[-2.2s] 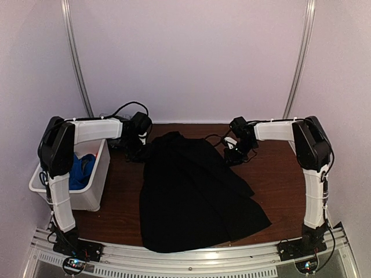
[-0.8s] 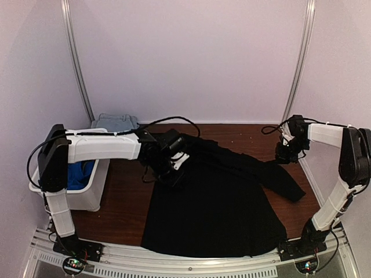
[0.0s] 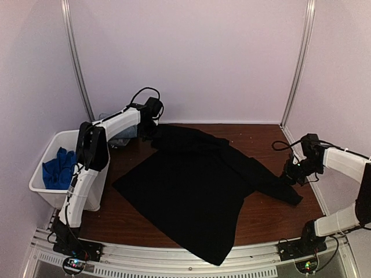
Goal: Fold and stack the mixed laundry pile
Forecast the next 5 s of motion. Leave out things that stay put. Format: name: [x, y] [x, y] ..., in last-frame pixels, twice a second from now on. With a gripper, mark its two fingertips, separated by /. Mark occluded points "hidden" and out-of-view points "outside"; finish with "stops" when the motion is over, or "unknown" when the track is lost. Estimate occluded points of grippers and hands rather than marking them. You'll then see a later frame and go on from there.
black T-shirt: [197, 182] [201, 182] [198, 179] [194, 171] [195, 171] [195, 171] [195, 171] [195, 171] [195, 171] [196, 169] [202, 158]
left gripper: [153, 138]/[155, 137] [169, 194]/[181, 185] [158, 175]/[160, 174] [151, 152]/[156, 147] [140, 205]/[152, 194] [139, 221]/[149, 211] [142, 223]/[148, 216] [138, 223]/[141, 219] [140, 221]/[142, 219] [146, 207]/[148, 205] [148, 160]/[149, 158]
right gripper: [279, 178]/[284, 185] [272, 153]/[274, 155] [278, 151]/[279, 153] [278, 164]/[280, 167] [275, 152]/[281, 159] [286, 170]/[298, 178] [286, 179]/[295, 185] [285, 180]/[290, 186] [284, 180]/[285, 182] [281, 164]/[282, 166] [285, 121]/[285, 123]

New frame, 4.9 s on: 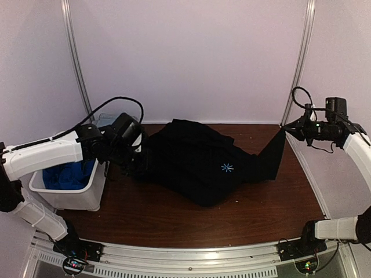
black T-shirt: [202, 161] [206, 148] [212, 141] [215, 119] [223, 126] [225, 165] [211, 199] [205, 210] [208, 194] [205, 190] [205, 189]
left gripper: [146, 171]/[147, 170] [149, 126]/[150, 124] [144, 111]/[144, 108] [132, 72]/[132, 69] [125, 52]/[125, 49] [101, 36]/[101, 33] [143, 117]/[143, 114] [152, 145]/[152, 143] [154, 123]/[154, 121] [145, 123]/[143, 112] [153, 149]/[160, 140]
right gripper: [283, 127]/[283, 129] [294, 86]/[294, 88] [301, 49]/[301, 51] [311, 10]/[311, 13] [338, 0]/[339, 1] outside [290, 90]/[291, 92] [281, 127]/[281, 129] [265, 113]/[265, 115] [262, 105]/[271, 116] [260, 148]/[270, 159]

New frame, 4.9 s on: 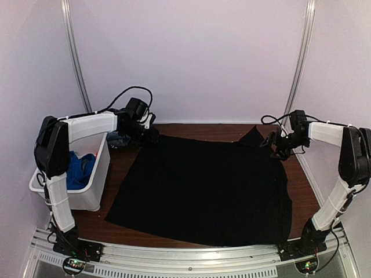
black T-shirt: [205, 189] [207, 186] [209, 175] [208, 165] [208, 165] [208, 165] [208, 165] [202, 162] [199, 160] [195, 159] [195, 159]
left gripper: [154, 145]/[160, 136] [155, 160]/[161, 155] [159, 149]/[162, 146] [150, 154]/[154, 147] [129, 189]/[133, 178] [125, 197]/[130, 186] [130, 200]/[133, 196] [133, 193]/[134, 191] [134, 191]/[136, 189] [136, 188]/[138, 187] [136, 188]/[138, 186]
right gripper: [260, 146]/[270, 156] [261, 150]/[269, 160] [260, 132]/[267, 141] [265, 136]/[274, 146] [280, 168]/[286, 180] [287, 181]/[292, 198] [287, 181]/[289, 187] [278, 160]/[280, 163] [270, 159]/[272, 164] [262, 159]/[264, 164] [262, 161]/[264, 165]

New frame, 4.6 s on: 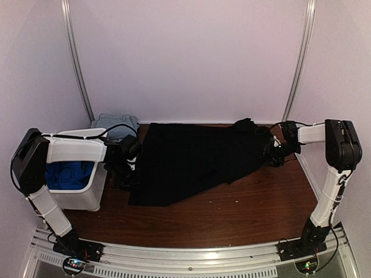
black T-shirt: [195, 159] [195, 159] [196, 159] [204, 165] [213, 172] [206, 167] [193, 159] stops
left gripper: [136, 188]/[138, 186] [136, 188]/[138, 186] [137, 188]/[138, 186] [140, 187]/[142, 184] [149, 177]/[151, 174] [160, 158]/[162, 156] [146, 157]/[148, 155] [141, 156]/[143, 154] stops
right gripper: [261, 159]/[264, 164] [262, 161]/[264, 166] [263, 164]/[264, 167] [270, 163]/[271, 166] [276, 181]/[277, 183] [267, 170]/[269, 173] [256, 155]/[258, 158] [257, 156]/[259, 163] [256, 157]/[258, 160] [259, 156]/[260, 158] [262, 159]/[264, 164]

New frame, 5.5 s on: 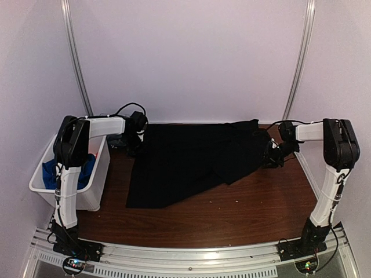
black T-shirt: [191, 160] [192, 160] [194, 160] [202, 164] [209, 169] stops
left gripper: [138, 156]/[140, 154] [138, 156]/[140, 154] [137, 156]/[139, 154] [136, 155]/[138, 154] [136, 155]/[138, 153] [132, 167]/[136, 163] [125, 192]/[131, 183] [119, 208]/[123, 198] [124, 206]/[128, 201] [127, 206]/[128, 205] [125, 207]/[127, 205]
right gripper: [261, 162]/[263, 167] [262, 163]/[263, 166] [268, 161]/[269, 163] [279, 182]/[280, 184] [287, 205]/[288, 207] [285, 210]/[286, 212] [282, 206]/[283, 209] [282, 211]/[283, 212] [282, 210]/[283, 211] [282, 210]/[283, 212] [285, 209]/[286, 211]

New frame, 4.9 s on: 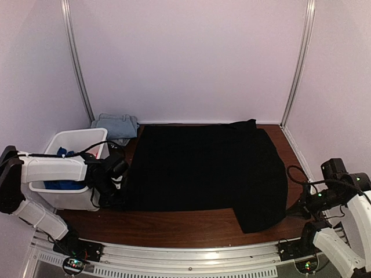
black T-shirt: [209, 171] [209, 170] [208, 165] [206, 159] [206, 156] stops
left gripper: [125, 207]/[127, 206] [125, 202]/[127, 200] [128, 185]/[130, 184] [130, 169]/[132, 167] [133, 160]/[135, 158] [134, 159]/[136, 157] [135, 159]/[137, 157] [134, 160]/[136, 158] [131, 161]/[134, 159] [128, 162]/[132, 156] [128, 172]/[135, 165]
right gripper: [285, 212]/[286, 214] [286, 188]/[287, 190] [279, 165]/[280, 167] [272, 142]/[273, 144] [267, 128]/[267, 130] [265, 123]/[266, 125] [264, 129]/[264, 130] [262, 132]/[263, 133] [265, 127]/[267, 128] [268, 137]/[273, 142] [269, 156]/[276, 163]

